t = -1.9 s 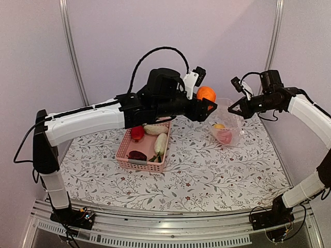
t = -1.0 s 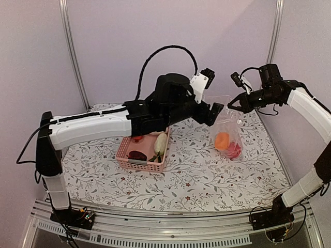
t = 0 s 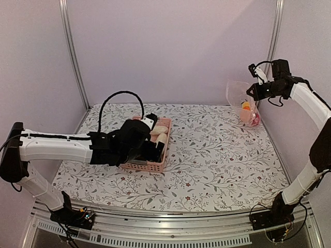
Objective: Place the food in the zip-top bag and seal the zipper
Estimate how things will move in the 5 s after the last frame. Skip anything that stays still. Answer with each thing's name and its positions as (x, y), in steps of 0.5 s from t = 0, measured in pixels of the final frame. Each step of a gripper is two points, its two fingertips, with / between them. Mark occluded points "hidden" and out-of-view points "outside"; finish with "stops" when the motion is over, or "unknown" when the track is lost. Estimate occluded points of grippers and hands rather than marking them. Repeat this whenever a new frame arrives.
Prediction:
clear zip-top bag: (243, 102) (233, 123) (230, 125) (230, 125) (230, 125) (230, 126) (228, 126) (222, 131) (221, 133) (220, 135) (227, 121)
orange: (246, 113) (236, 129) (233, 132) (232, 132) (232, 132) (232, 133) (231, 133) (222, 140) (218, 143) (219, 146) (224, 138)
bright red apple: hidden hidden (137, 133) (137, 133) (138, 134) (138, 126) (168, 112) (198, 114) (217, 122) (212, 145) (216, 134)
yellow fruit: (246, 106) (233, 123) (228, 124) (228, 125) (228, 125) (227, 125) (226, 126) (215, 133) hidden hidden (218, 129)
pinkish red fruit: (253, 119) (247, 128) (243, 130) (243, 131) (243, 131) (242, 131) (241, 132) (231, 141) (226, 141) (226, 142) (231, 135)
robot's left gripper: (142, 136)/(163, 146) (131, 136)/(151, 141) (134, 129)/(151, 132) (131, 130)/(147, 133) (131, 132)/(145, 135) (132, 123)/(146, 125) (162, 111)/(177, 116) (195, 110)/(210, 121) (214, 110)/(228, 126) (204, 100)/(224, 120) (180, 111)/(201, 126)
robot's right gripper: (247, 93)/(247, 93) (230, 114)/(230, 114) (230, 112)/(230, 112) (230, 112)/(230, 112) (230, 112)/(230, 112) (230, 113)/(230, 113) (228, 113)/(228, 113) (219, 115)/(219, 115) (222, 115)/(222, 115) (224, 113)/(224, 113) (240, 89)/(240, 89)

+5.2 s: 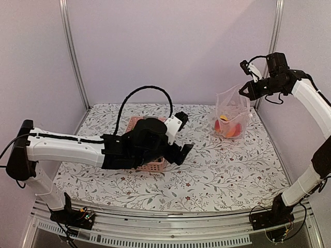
clear zip-top bag: (233, 113) (233, 120) (230, 123) (228, 125) (228, 126) (228, 126) (228, 126) (229, 126) (229, 126) (228, 126) (220, 130)
orange: (229, 131) (231, 131) (229, 133) (228, 134) (227, 135) (227, 135) (227, 136) (226, 137) (225, 140) (224, 141) (217, 149)
bright red apple: (220, 126) (224, 132) (223, 134) (222, 135) (222, 135) (222, 136) (221, 136) (221, 138) (219, 140) (219, 140) (208, 146)
dark red fruit: hidden hidden hidden (137, 157) (139, 157) (138, 157) (138, 157) (141, 154) (146, 146) (169, 108) (213, 101)
yellow fruit: (223, 121) (225, 126) (224, 126) (222, 127) (222, 128) (222, 129) (221, 129) (220, 131) (219, 134) (217, 135) (201, 140)
pinkish red fruit: (235, 129) (237, 128) (236, 129) (235, 131) (235, 131) (235, 131) (234, 132) (233, 133) (232, 136) (231, 136) (220, 146)
robot's left gripper: (173, 131)/(192, 146) (158, 136)/(177, 148) (126, 132)/(143, 139) (128, 153)/(144, 158) (133, 152)/(148, 155) (132, 149)/(148, 153) (126, 150)/(145, 158) (132, 150)/(148, 156) (138, 143)/(152, 149) (160, 105)/(175, 112) (210, 94)/(226, 107)
robot's right gripper: (240, 92)/(240, 92) (241, 103)/(241, 103) (233, 107)/(233, 107) (232, 108)/(232, 108) (233, 107)/(233, 107) (233, 107)/(233, 107) (233, 107)/(233, 107) (234, 106)/(234, 106) (235, 105)/(235, 105) (236, 105)/(236, 105) (231, 100)/(231, 100)

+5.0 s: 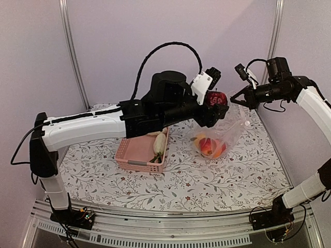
clear zip-top bag: (219, 130) (217, 136) (218, 134) (218, 132) (219, 133) (220, 133) (223, 122) (224, 117) (219, 127) (215, 132) (215, 133)
orange: (217, 150) (211, 152) (211, 150) (211, 148) (211, 148) (212, 147) (214, 139) (215, 130) (216, 134) (213, 138) (213, 138)
bright red apple: (207, 146) (205, 149) (205, 148) (204, 146) (205, 146) (205, 145) (207, 132) (208, 125) (208, 133) (205, 139) (205, 139)
dark red fruit: (216, 101) (220, 116) (222, 126) (225, 137) (226, 142) (227, 142) (228, 133) (228, 127) (226, 135) (223, 140) (223, 140)
yellow fruit: (200, 141) (197, 144) (199, 142) (200, 139) (201, 138) (202, 137) (204, 131) (206, 124) (211, 127) (209, 131) (209, 131)
pinkish red fruit: (219, 146) (216, 144) (218, 142) (220, 139) (221, 138) (220, 138) hidden (224, 124) (224, 129) (222, 133) (222, 133)
robot's left gripper: (212, 95)/(227, 108) (214, 109)/(228, 122) (218, 102)/(234, 118) (199, 99)/(218, 115) (195, 118)/(211, 120) (209, 121)/(209, 121) (206, 115)/(206, 115) (210, 99)/(214, 100) (167, 110)/(184, 117) (141, 139)/(154, 140) (148, 141)/(160, 142)
robot's right gripper: (231, 100)/(231, 100) (227, 108)/(227, 108) (227, 107)/(227, 107) (227, 106)/(227, 106) (228, 109)/(228, 109) (230, 116)/(233, 114) (239, 118)/(239, 118) (242, 103)/(242, 103) (227, 119)/(227, 119) (223, 122)/(223, 122) (224, 126)/(224, 126)

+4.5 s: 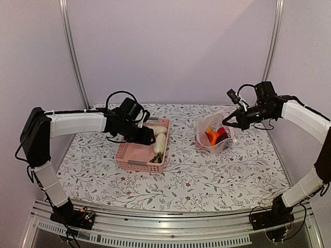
clear zip-top bag: (215, 132) (215, 133) (215, 133) (215, 133) (215, 133) (215, 132) (214, 140) (214, 142) (214, 143) (216, 147) (219, 145)
orange: (213, 138) (213, 138) (213, 138) (213, 138) (213, 138) (213, 138) (209, 158) (209, 162) (209, 162) (209, 164) (212, 165)
bright red apple: (205, 139) (205, 139) (204, 139) (204, 139) (204, 139) (204, 139) (201, 154) (200, 157) (200, 158) (200, 160) (204, 160)
dark red fruit: (223, 140) (223, 141) (222, 141) (222, 141) (222, 141) (223, 140) (223, 152) (223, 156) (223, 156) (224, 158) (227, 158)
white radish with green leaves: (160, 146) (160, 146) (159, 146) (156, 145) (150, 132) (147, 111) (158, 90) (187, 89) (216, 98) (225, 111) (223, 127)
yellow fruit: (209, 131) (209, 131) (209, 132) (209, 132) (209, 132) (208, 133) (198, 148) (197, 151) (197, 151) (197, 153) (201, 153)
pinkish red fruit: (222, 133) (222, 133) (222, 133) (222, 133) (222, 133) (223, 133) (218, 148) (218, 150) (218, 151) (219, 155) hidden
robot's left gripper: (142, 140)/(155, 141) (148, 142)/(160, 142) (152, 144)/(163, 144) (152, 145)/(160, 145) (145, 129)/(154, 129) (142, 112)/(151, 112) (154, 84)/(161, 88) (179, 80)/(184, 88) (216, 91)/(220, 101) (226, 106)/(230, 117) (222, 113)/(227, 128)
robot's right gripper: (223, 123)/(223, 123) (224, 126)/(224, 126) (224, 126)/(224, 126) (224, 126)/(224, 126) (224, 126)/(224, 126) (224, 125)/(224, 125) (224, 117)/(224, 117) (223, 123)/(223, 123) (224, 124)/(224, 124) (228, 123)/(228, 123) (230, 123)/(230, 123)

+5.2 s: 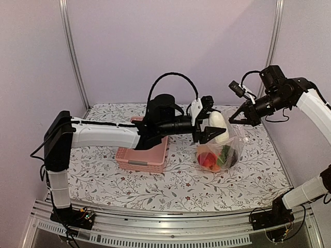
clear zip-top bag: (221, 143) (218, 141) (218, 140) (218, 133) (217, 122) (224, 131) (224, 135) (222, 140) stops
orange: (214, 165) (211, 159) (211, 159) (208, 153) (205, 143) (223, 137) (224, 139) (219, 144) stops
bright red apple: (206, 160) (204, 156) (204, 156) (202, 148) (200, 135) (214, 134) (214, 137) (213, 143) stops
dark red fruit: (229, 157) (227, 153) (227, 152) (224, 146) (220, 138) (234, 143) (232, 148) (231, 152) stops
white radish with green leaves: (220, 133) (216, 148) (216, 147) (218, 139) (222, 127) (221, 138) (217, 144) (217, 150) stops
yellow fruit: (203, 152) (200, 148) (200, 149) (194, 144) (188, 134) (216, 131) (218, 133) (215, 138) stops
pinkish red fruit: hidden (222, 146) (222, 146) (222, 146) hidden (243, 141) (239, 145) (235, 148) stops
robot's left gripper: (220, 113)/(225, 130) (209, 90)/(221, 104) (194, 128)/(205, 130) (210, 121)/(210, 121) (211, 100)/(211, 100) (197, 122)/(206, 127) (152, 103)/(167, 110) (144, 123)/(155, 130) (147, 121)/(156, 126) (148, 125)/(156, 130) (151, 134)/(159, 141)
robot's right gripper: (230, 121)/(230, 121) (228, 120)/(228, 120) (228, 118)/(228, 118) (231, 112)/(231, 112) (239, 96)/(239, 96) (232, 120)/(232, 120) (229, 118)/(229, 118) (229, 120)/(229, 120) stops

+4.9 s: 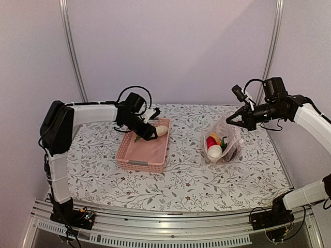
clear zip-top bag: (222, 140) (222, 141) (222, 141) (222, 142) (222, 142) (222, 142) (222, 141) (223, 140) (231, 113) (228, 132) (226, 135)
orange: (218, 145) (218, 145) (217, 147) (217, 148) (217, 148) (217, 148) (217, 148) (217, 148) (224, 134) (229, 130) (226, 132)
bright red apple: (212, 143) (211, 144) (210, 146) (209, 147) (209, 147) (209, 147) (209, 147) (208, 147) (215, 125) (219, 132) (217, 134)
dark red fruit: (230, 152) (230, 153) (231, 154) (231, 154) (231, 154) (231, 154) (231, 154) (231, 153) (238, 129) (238, 140) (235, 144)
white radish with green leaves: (216, 151) (216, 152) (216, 154) (217, 155) (217, 155) (217, 155) (217, 155) (217, 153) (229, 124) (224, 140) (219, 142)
white radish with green leaves: (154, 132) (153, 131) (153, 130) (154, 129) (155, 132) (155, 138) (153, 138) (151, 126) (160, 110) (172, 111) (200, 127)
yellow fruit: (214, 139) (214, 140) (212, 142) (212, 143) (212, 143) (212, 143) (212, 143) (212, 142) (212, 123) (224, 125) (221, 127)
pinkish red fruit: (235, 149) (235, 149) hidden hidden hidden hidden hidden hidden (237, 135) (243, 134) (242, 137)
robot's left gripper: (149, 132)/(157, 138) (145, 130)/(155, 137) (148, 127)/(157, 134) (152, 124)/(160, 133) (152, 130)/(159, 138) (151, 131)/(160, 140) (150, 137)/(158, 142) (147, 129)/(154, 133) (156, 113)/(164, 118) (167, 112)/(175, 117) (196, 127)/(202, 131)
robot's right gripper: (227, 121)/(227, 121) (228, 122)/(228, 122) (229, 121)/(229, 121) (229, 122)/(229, 122) (229, 122)/(229, 122) (229, 122)/(229, 122) (230, 122)/(230, 122) (231, 120)/(231, 120) (246, 81)/(246, 81) (228, 121)/(228, 121) (225, 123)/(225, 123)

